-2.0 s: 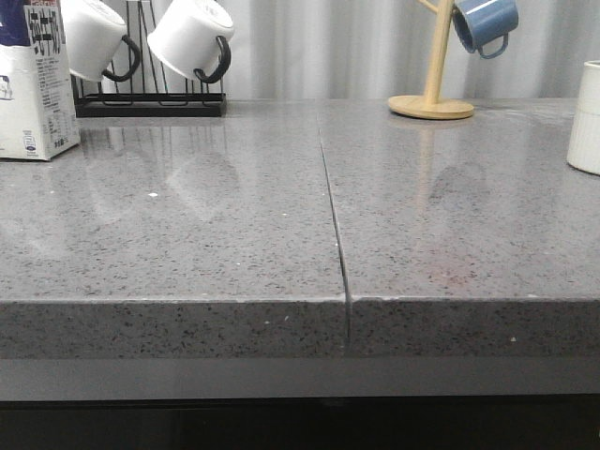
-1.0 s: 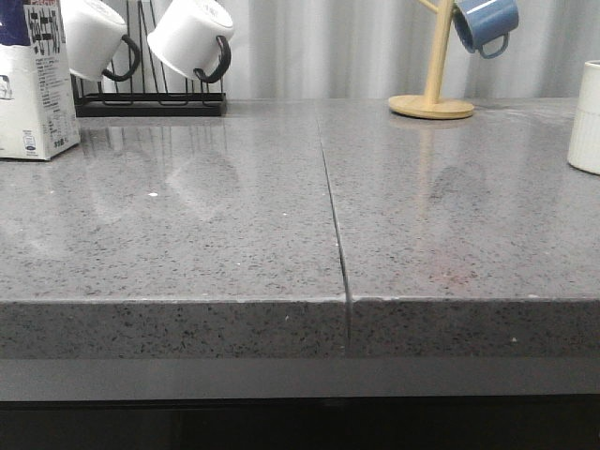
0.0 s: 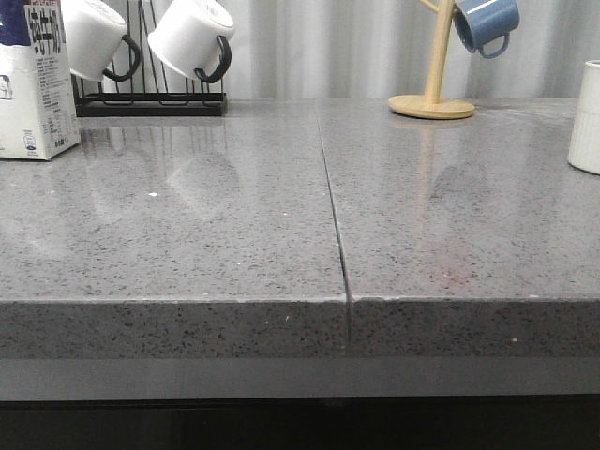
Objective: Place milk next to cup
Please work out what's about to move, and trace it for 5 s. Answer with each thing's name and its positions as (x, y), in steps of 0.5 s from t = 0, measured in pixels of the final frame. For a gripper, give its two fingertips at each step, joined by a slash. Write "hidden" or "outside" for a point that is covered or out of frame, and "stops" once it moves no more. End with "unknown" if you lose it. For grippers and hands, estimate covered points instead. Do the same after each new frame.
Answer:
white HOME mug: (598, 118) (598, 118) (598, 118) (598, 118) (597, 117) (577, 96) (430, 66) (340, 105) (337, 116) stops
robot's right gripper: outside outside outside outside outside outside (462, 54)/(466, 54) (378, 112)/(382, 112) (370, 118)/(387, 117) (389, 107)/(409, 106) (507, 61)/(509, 61)

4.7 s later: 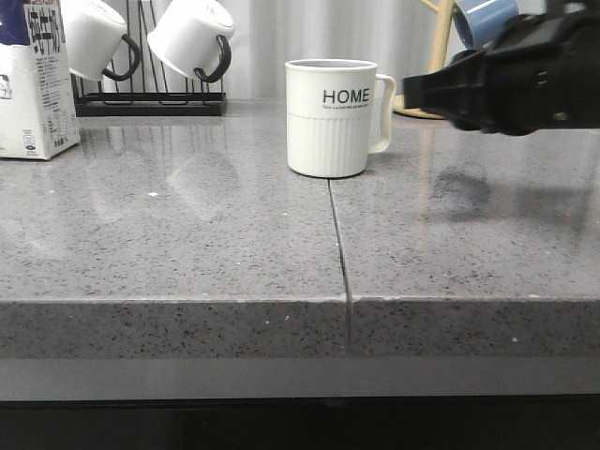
blue and white milk carton: (24, 73) (24, 73) (24, 73) (24, 73) (24, 73) (24, 73) (24, 73) (24, 73) (44, 69) (93, 59) (143, 49)
robot's left gripper: outside outside outside outside outside outside outside outside outside/(27, 51) outside/(20, 52) (36, 3)/outside
robot's right gripper: (423, 91)/(442, 91) (569, 44)/(570, 44) outside outside outside outside stops

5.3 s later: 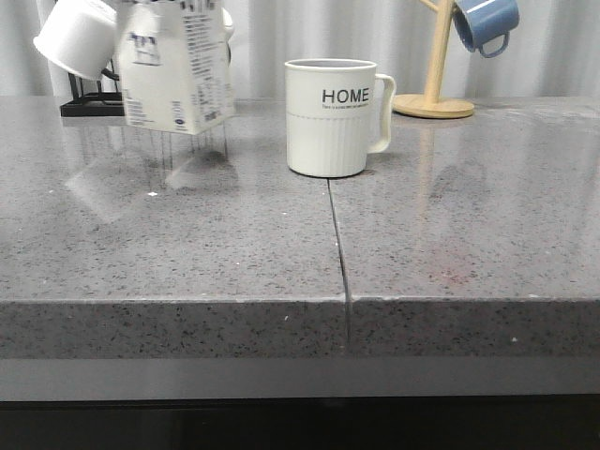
blue and white milk carton: (172, 43) (219, 64) (237, 76) stops
robot's left gripper: outside (207, 17)/(249, 13) (217, 40)/(259, 37) (205, 49)/(269, 46) outside outside outside outside outside outside outside

